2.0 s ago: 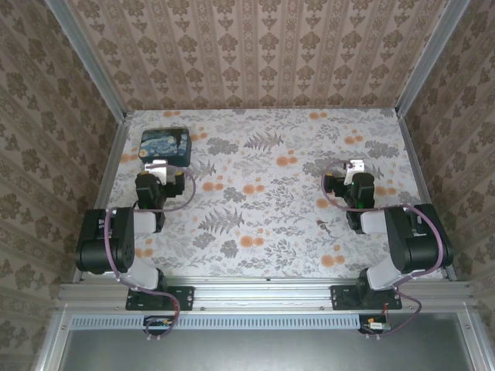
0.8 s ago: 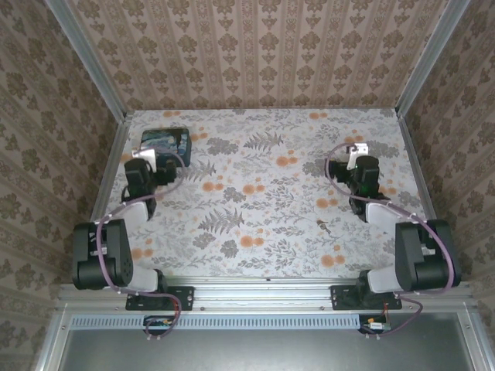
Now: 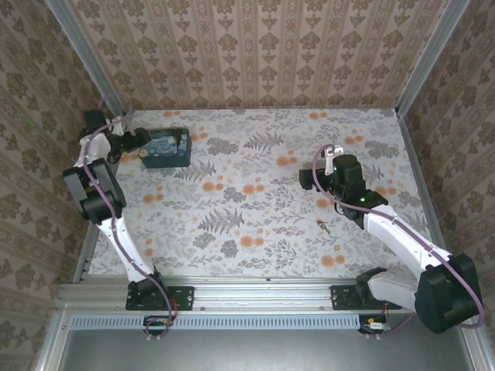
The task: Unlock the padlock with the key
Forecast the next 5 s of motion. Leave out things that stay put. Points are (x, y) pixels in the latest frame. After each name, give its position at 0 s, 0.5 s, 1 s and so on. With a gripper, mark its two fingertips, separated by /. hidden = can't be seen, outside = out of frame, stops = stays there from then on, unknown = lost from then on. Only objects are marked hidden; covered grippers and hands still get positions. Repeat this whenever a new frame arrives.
blue Starry Night tin box: (166, 147) (195, 141) (208, 137) (211, 138) (224, 147) (268, 189) (268, 189) (257, 182) (264, 180) (280, 175) (285, 172)
small black padlock: hidden hidden hidden hidden hidden hidden hidden hidden hidden (271, 195) (282, 193)
robot's left gripper: (129, 150)/(148, 139) (177, 150)/(195, 148) (182, 141)/(203, 144) (182, 127)/(203, 126) (207, 141)/(222, 140) (245, 178)/(266, 180) (227, 171)/(248, 169) (231, 187)/(249, 187) (250, 192)/(268, 194) (295, 185)/(313, 188) (275, 174)/(294, 176)
robot's right gripper: (305, 170)/(333, 166) (305, 170)/(333, 166) (304, 170)/(332, 167) (300, 174)/(328, 170) (303, 174)/(330, 170) (303, 180)/(331, 178) (284, 182)/(306, 189) (250, 150)/(268, 157) (285, 151)/(305, 159) (308, 159)/(329, 169) (324, 187)/(333, 194)

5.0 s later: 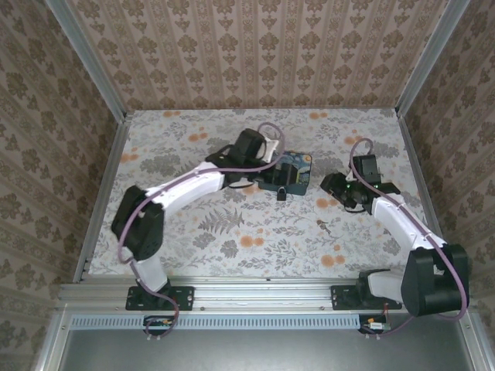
small silver keys on a ring: (323, 226) (323, 226) (323, 225) (321, 224) (321, 223) (321, 223) (321, 224) (320, 224) (318, 221) (315, 217) (309, 211)
robot's left gripper: (278, 175)/(297, 178) (225, 180)/(248, 183) (222, 179)/(244, 182) (221, 179)/(244, 182) (219, 181)/(242, 184) (218, 182)/(240, 185) (218, 183)/(240, 186) (217, 183)/(240, 186) (215, 182)/(238, 185) (216, 185)/(238, 188) (232, 194)/(252, 198)
robot's right gripper: (324, 185)/(334, 193) (319, 212)/(324, 216) (322, 219)/(327, 223) (320, 215)/(325, 220) (315, 214)/(322, 220) (314, 218)/(325, 223) (309, 223)/(323, 229) (314, 222)/(326, 225) (317, 222)/(319, 222) (314, 215)/(314, 215) (311, 212)/(311, 212)

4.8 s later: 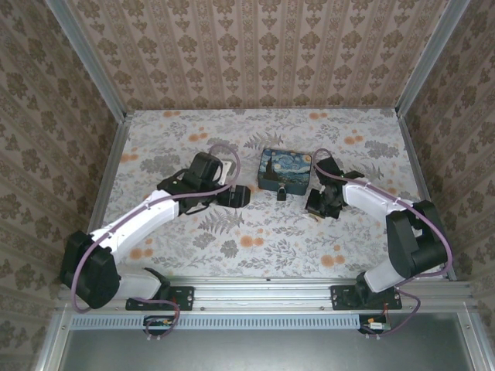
small silver keys on a ring: (314, 216) (302, 205) (290, 194) (283, 193) (278, 194) (277, 194) (276, 195) (274, 197) (273, 200) (273, 203) (272, 208)
robot's left gripper: (225, 192)/(247, 196) (252, 204)/(264, 207) (270, 200)/(275, 205) (278, 197)/(281, 200) (277, 202)/(278, 202) (277, 198)/(278, 200) (272, 195)/(276, 201) (274, 200)/(275, 201) (272, 206)/(272, 206) (271, 208)/(271, 208) (270, 215)/(270, 215)
robot's right gripper: (313, 213)/(313, 213) (307, 208)/(307, 208) (291, 189)/(291, 189) (282, 191)/(282, 191) (281, 191)/(281, 191) (281, 192)/(281, 192) (278, 193)/(278, 193) (276, 195)/(276, 195) (275, 195)/(277, 197) (276, 189)/(282, 194) (272, 189)/(276, 190)

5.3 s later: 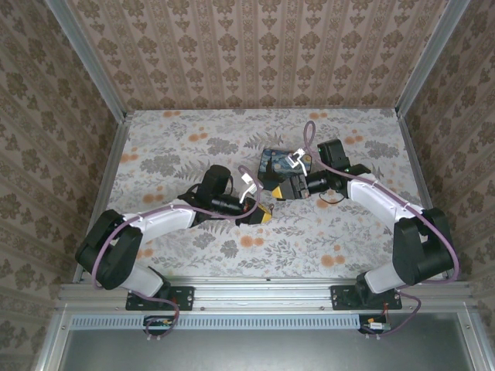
small silver keys on a ring: (271, 209) (269, 206) (268, 204) (268, 204) (269, 203) (270, 201) (273, 191) (267, 190) stops
robot's left gripper: (270, 217)/(270, 217) (269, 214)/(269, 214) (269, 211)/(269, 212) (269, 211)/(269, 211) (268, 212)/(269, 212) (263, 207)/(264, 208) (257, 197)/(261, 195) (260, 194)/(263, 190) (261, 190)/(263, 187) (261, 189)/(263, 187) (262, 191)/(262, 191)
robot's right gripper: (272, 194)/(275, 194) (269, 201)/(271, 200) (269, 202)/(271, 202) (268, 202)/(270, 201) (269, 201)/(269, 201) (272, 200)/(272, 200) (274, 189)/(274, 189) (270, 187)/(270, 187) (266, 187)/(266, 187) stops

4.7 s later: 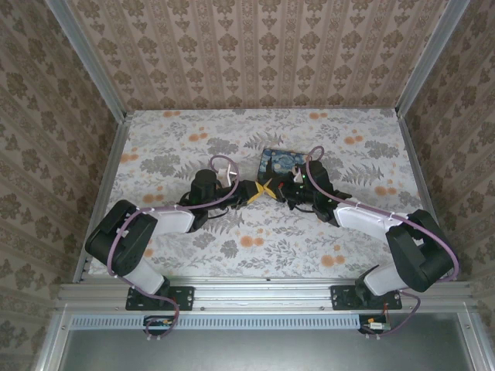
small silver keys on a ring: (264, 189) (264, 189) (263, 200) (263, 207) (264, 209) stops
robot's left gripper: (261, 191)/(263, 189) (262, 191)/(262, 191) (260, 205)/(260, 205) (257, 213)/(257, 213) (258, 211)/(258, 211) (258, 210)/(258, 210) (258, 211)/(258, 211) (257, 212)/(257, 212) (254, 205)/(255, 206) (252, 199)/(254, 201) (256, 208)/(257, 210)
robot's right gripper: (265, 187)/(265, 187) (265, 186)/(265, 186) (275, 175)/(282, 179) (264, 195)/(269, 195) (265, 202)/(269, 200) (264, 206)/(267, 205) (263, 207)/(264, 207) stops

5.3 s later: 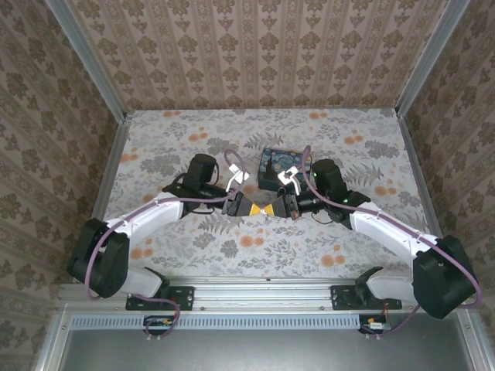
small silver keys on a ring: (264, 213) (265, 213) (261, 206) (257, 203) (254, 202) hidden hidden hidden hidden hidden (264, 213)
robot's left gripper: (259, 210)/(259, 211) (260, 209)/(260, 209) (254, 200)/(254, 200) (251, 199)/(251, 199) (251, 196)/(251, 196) (251, 195)/(251, 195) (251, 194)/(251, 194) (252, 196)/(252, 196) (249, 198)/(250, 195) (240, 192)/(244, 189) (253, 192)/(255, 197)
robot's right gripper: (266, 209)/(266, 209) (265, 209)/(267, 208) (267, 205)/(273, 193) (256, 202)/(261, 189) (254, 202)/(257, 194) (254, 199)/(257, 192) (254, 195)/(256, 191) (256, 193)/(257, 191) (258, 199)/(258, 198) (265, 208)/(265, 207) (262, 212)/(263, 212)

